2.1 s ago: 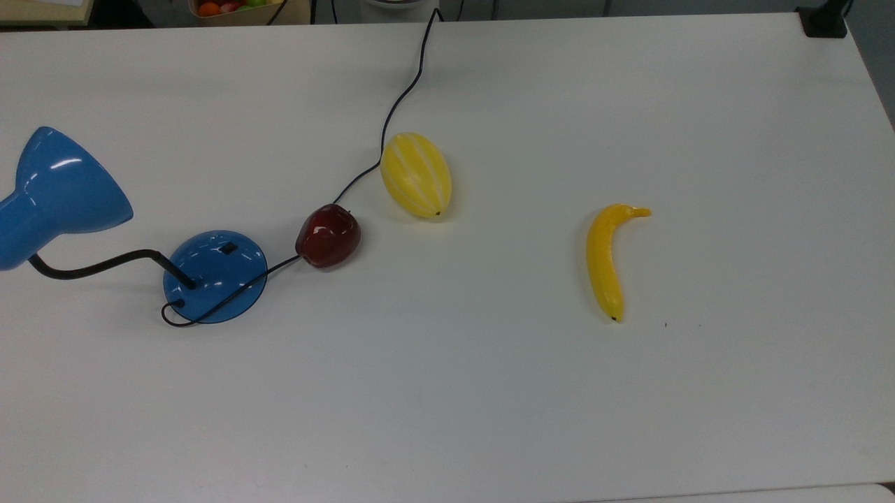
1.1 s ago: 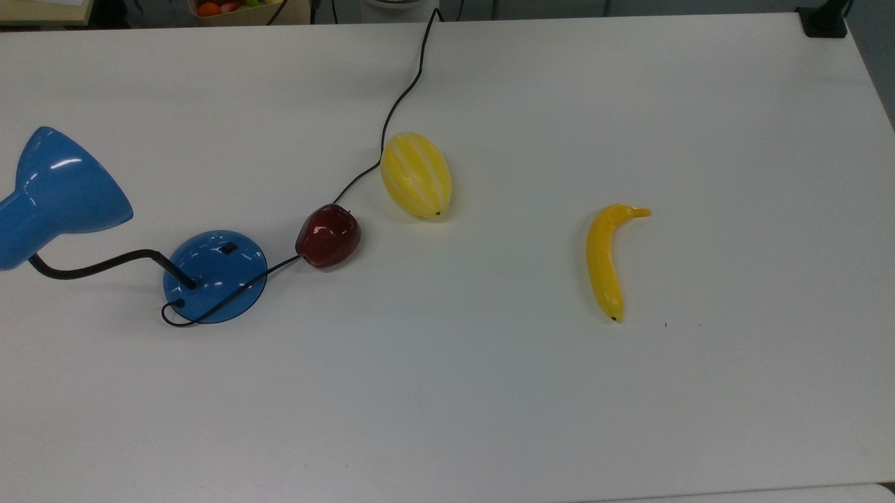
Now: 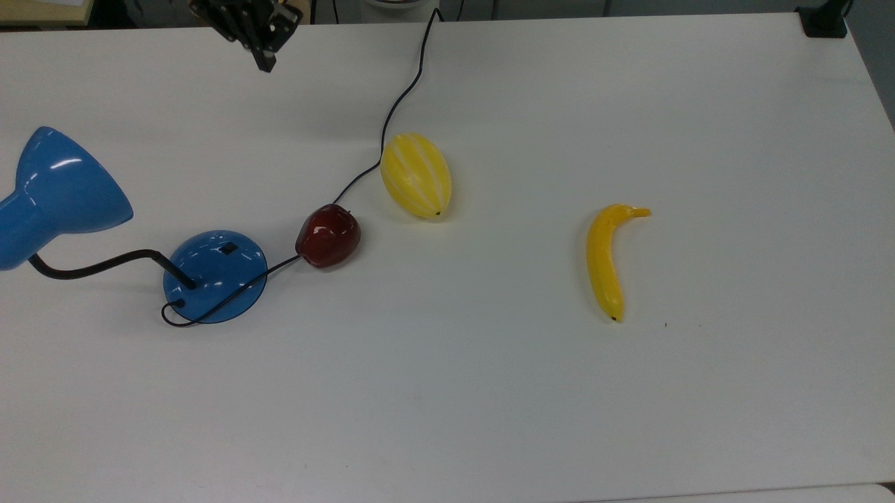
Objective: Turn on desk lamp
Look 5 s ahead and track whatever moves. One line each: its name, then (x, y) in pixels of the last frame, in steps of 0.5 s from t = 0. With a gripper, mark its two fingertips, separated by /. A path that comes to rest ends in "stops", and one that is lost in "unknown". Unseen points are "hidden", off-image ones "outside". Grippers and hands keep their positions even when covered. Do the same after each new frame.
gripper: (267, 65)/(268, 65) (229, 137)/(229, 137) (207, 190)/(207, 191) (206, 211)/(206, 212) (210, 225)/(211, 225) (233, 238)/(234, 238) (228, 246)/(228, 247) stops

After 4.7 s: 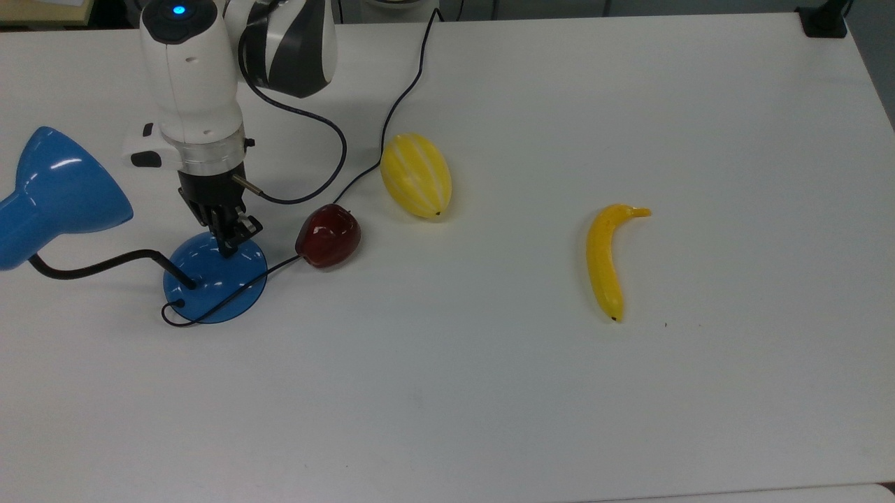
gripper: (230, 252)/(230, 252) (229, 253)/(230, 253) (226, 256)/(226, 256) (224, 257)/(225, 257) (215, 238)/(215, 239) (252, 170)/(252, 171) (306, 68)/(307, 68) (316, 24)/(334, 24) (254, 4)/(327, 3) (248, 2)/(322, 2) outside

